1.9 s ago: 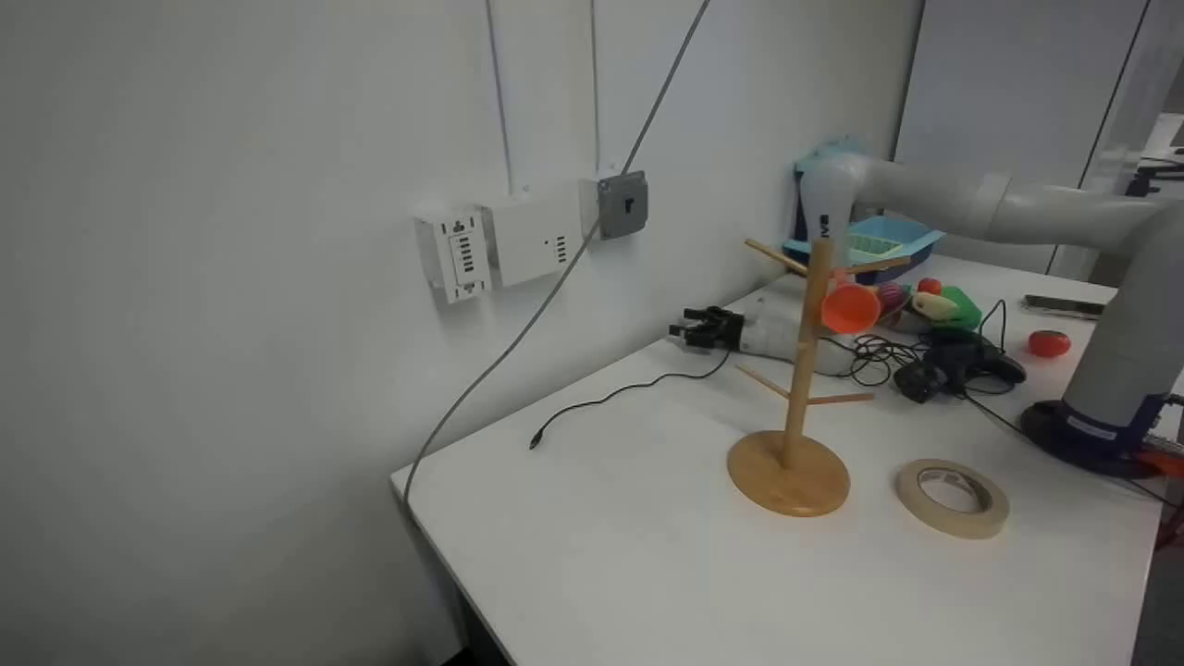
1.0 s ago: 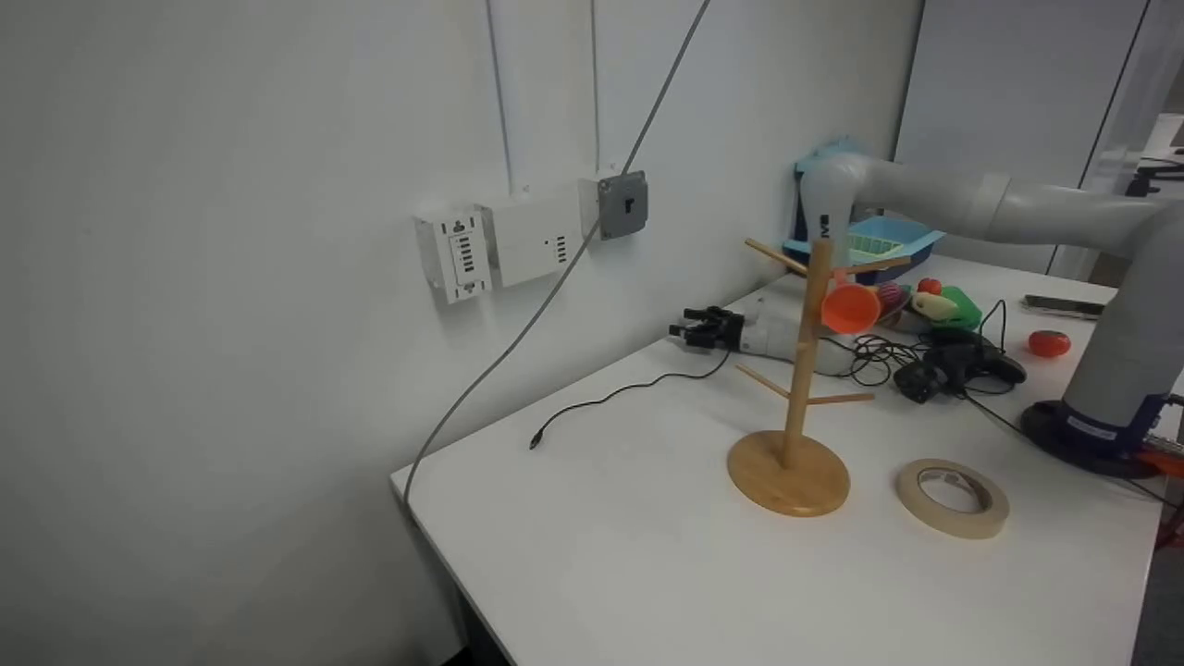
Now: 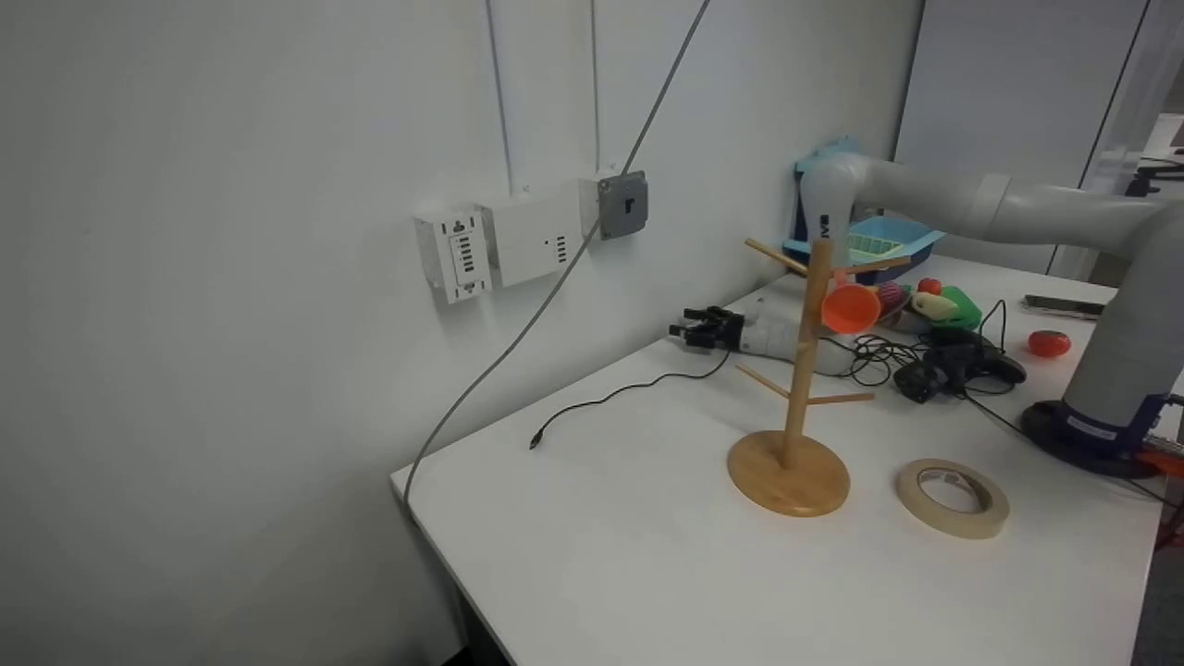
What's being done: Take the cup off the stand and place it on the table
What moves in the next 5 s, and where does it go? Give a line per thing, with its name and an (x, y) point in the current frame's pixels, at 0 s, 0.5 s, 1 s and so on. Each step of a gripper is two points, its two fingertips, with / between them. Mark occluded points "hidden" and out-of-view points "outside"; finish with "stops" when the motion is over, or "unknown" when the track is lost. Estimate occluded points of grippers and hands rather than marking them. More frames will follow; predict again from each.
gripper: outside outside outside (1154, 250)/(1149, 287) (1133, 252)/(1127, 290) (1114, 257)/(1102, 295) (1096, 228)/(1061, 261) (1098, 236)/(1059, 267) (1095, 241)/(1056, 273) (1022, 290)/(978, 325) (1017, 294)/(962, 325)

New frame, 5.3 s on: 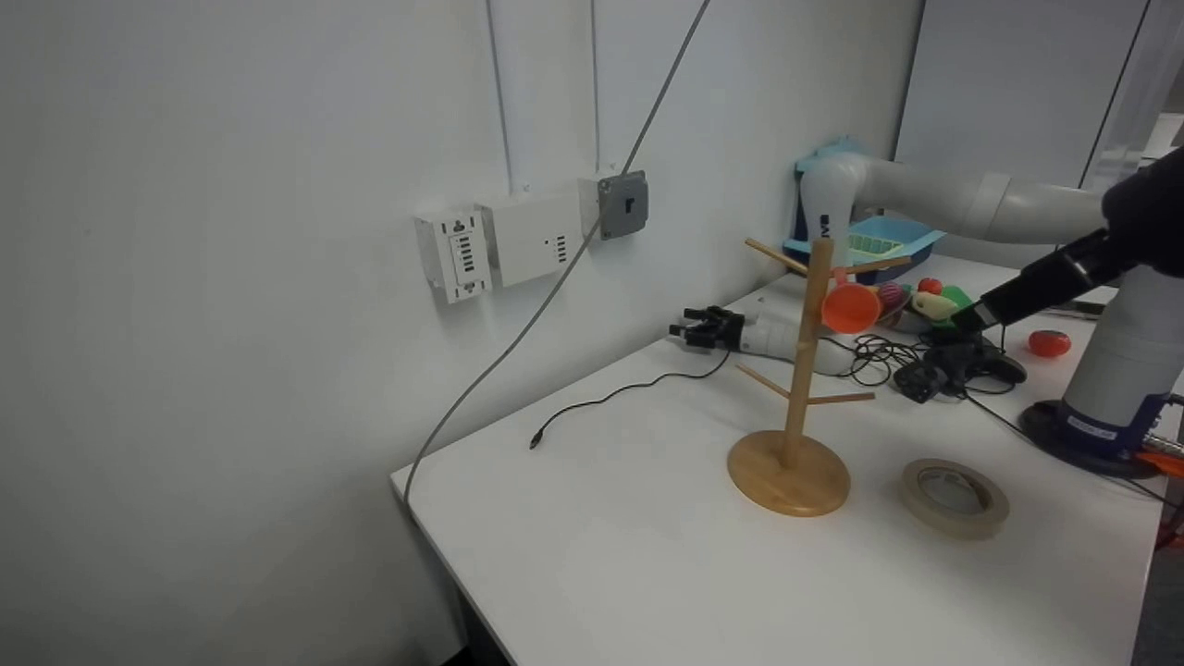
gripper: (1018, 294)/(962, 325) (1017, 292)/(959, 321) (1000, 282)/(938, 308) (964, 284)/(901, 308) (949, 308)/(886, 333) (935, 311)/(874, 339) (929, 302)/(864, 326) (935, 288)/(869, 308) (921, 298)/(856, 319) stops

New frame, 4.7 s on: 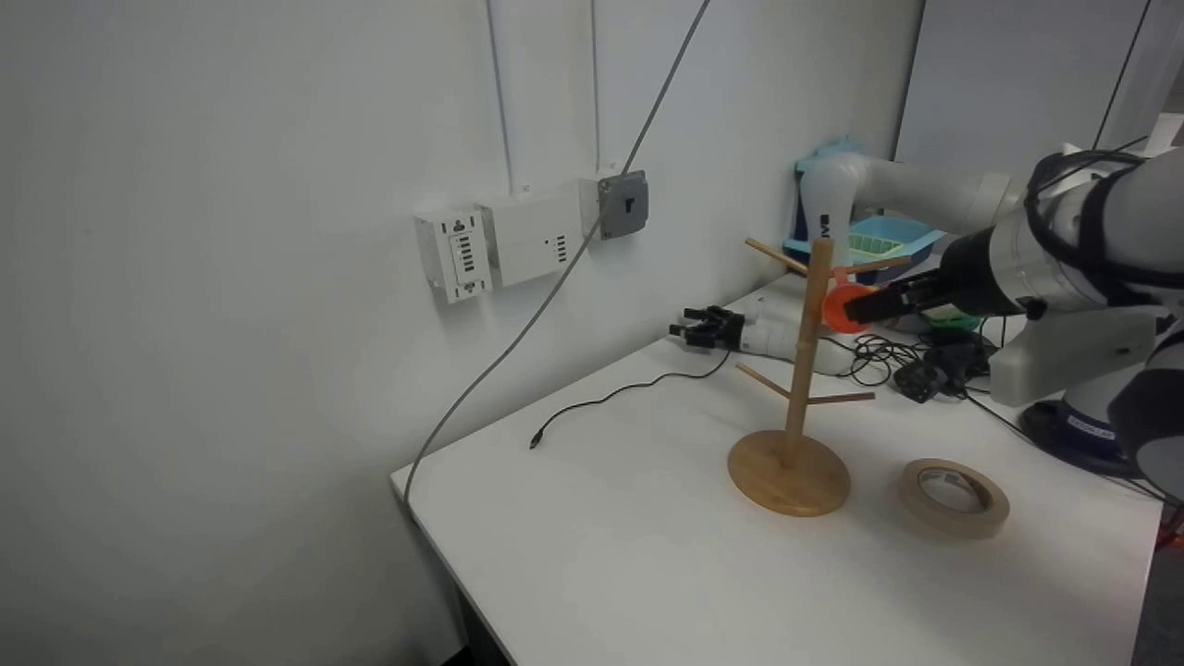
orange plastic cup: (847, 305) (849, 305) (850, 302) (851, 300) (852, 299) (856, 294) (870, 292) (892, 292) (911, 288) (931, 286) (949, 281)
gripper: (915, 292)/(851, 314) (902, 303)/(851, 321) (876, 313)/(861, 318) (871, 303)/(866, 305) (872, 303)/(868, 304) (876, 297)/(871, 299) (889, 293)/(885, 294) (912, 297)/(907, 298) (932, 288)/(927, 290) (955, 291)/(950, 292) (973, 286)/(968, 287)

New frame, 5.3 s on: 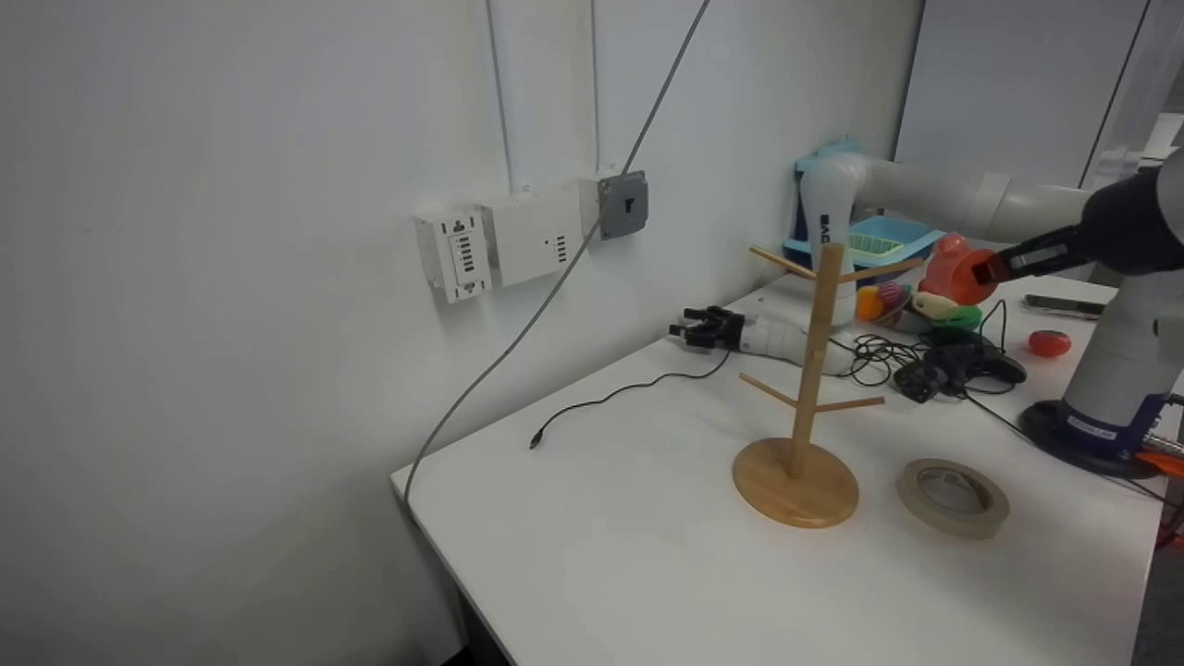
orange plastic cup: (958, 272) (977, 260) (1001, 237) (1027, 256) (1023, 346) (1019, 404) (1015, 462) (1010, 505) (993, 516) (950, 537) (930, 569)
gripper: (983, 275)/(978, 277) (999, 262)/(994, 264) (1024, 242)/(1019, 243) (1052, 259)/(1047, 260) (1045, 347)/(1041, 349) (1064, 422)/(1060, 424) (1058, 484)/(1055, 486) (1035, 497)/(1031, 500) (1018, 513)/(1015, 515) (975, 537)/(971, 539) (953, 571)/(948, 572)

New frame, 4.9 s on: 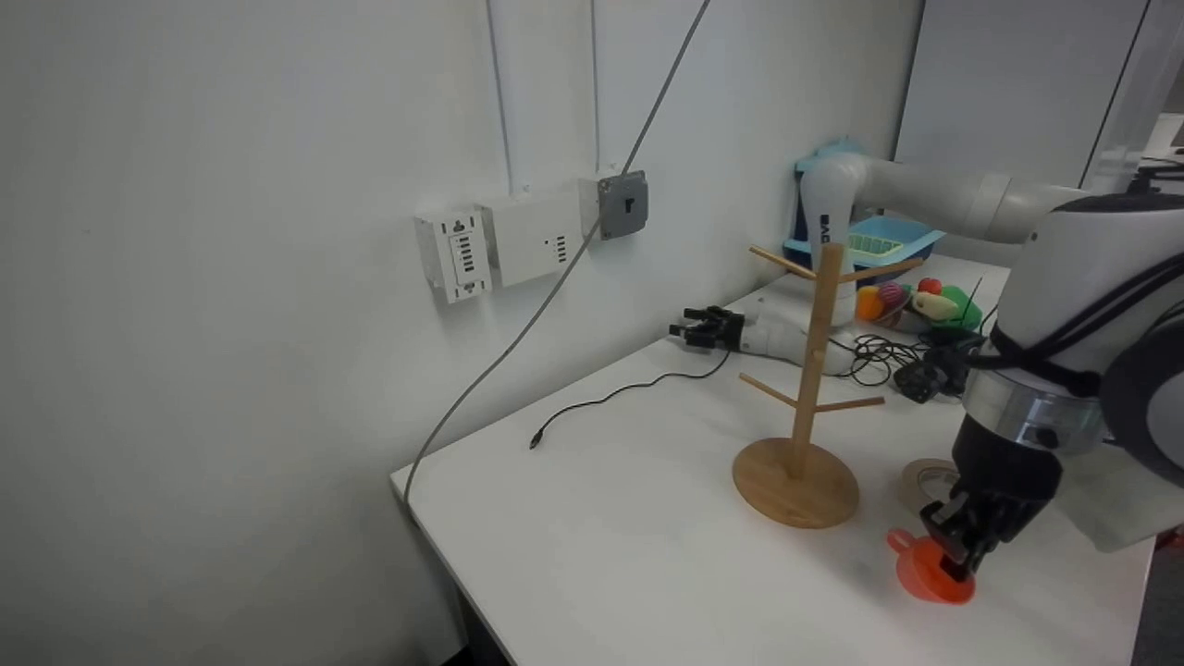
orange plastic cup: (932, 568) (923, 573) (923, 592) (916, 597) (910, 602) (907, 604) (897, 604) stops
gripper: (960, 567)/(955, 569) (951, 573)/(946, 574) (953, 594)/(948, 596) (939, 605)/(934, 606) (939, 605)/(934, 606) (939, 609)/(933, 610) (939, 587)/(911, 591) (955, 581)/(885, 591) (927, 538)/(860, 561) (913, 455)/(853, 482) (922, 357)/(866, 382)

